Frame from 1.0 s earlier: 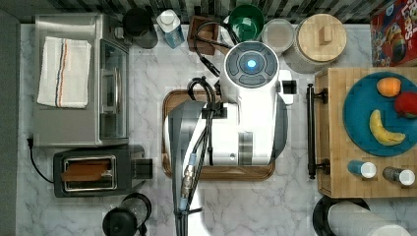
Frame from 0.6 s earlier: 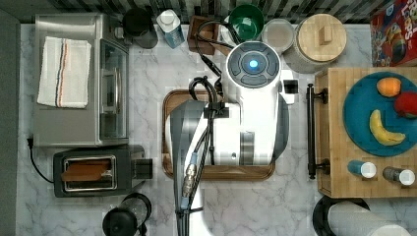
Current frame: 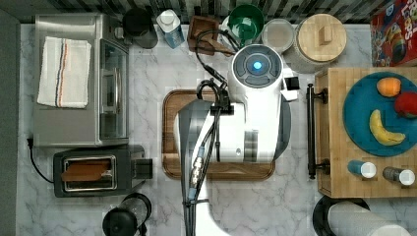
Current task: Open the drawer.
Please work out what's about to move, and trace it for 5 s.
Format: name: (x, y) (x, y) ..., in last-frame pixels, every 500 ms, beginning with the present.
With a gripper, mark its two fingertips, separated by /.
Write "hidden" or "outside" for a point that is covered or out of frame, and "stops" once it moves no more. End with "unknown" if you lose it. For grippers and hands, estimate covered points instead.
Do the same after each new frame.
gripper: (261, 116)/(233, 98) (278, 116)/(246, 113) (314, 115)/(281, 115) (331, 121)/(299, 119) (326, 113)/(295, 113) (329, 110)/(300, 111) (321, 117)/(294, 118) (318, 125)/(290, 126) stops

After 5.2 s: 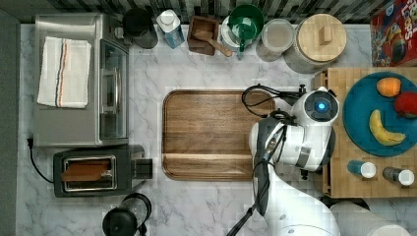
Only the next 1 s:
wooden drawer with black handle: (359, 133) (325, 133) (304, 133)
gripper: (309, 123)/(283, 122) (274, 117)/(248, 116) (247, 113)/(221, 114)

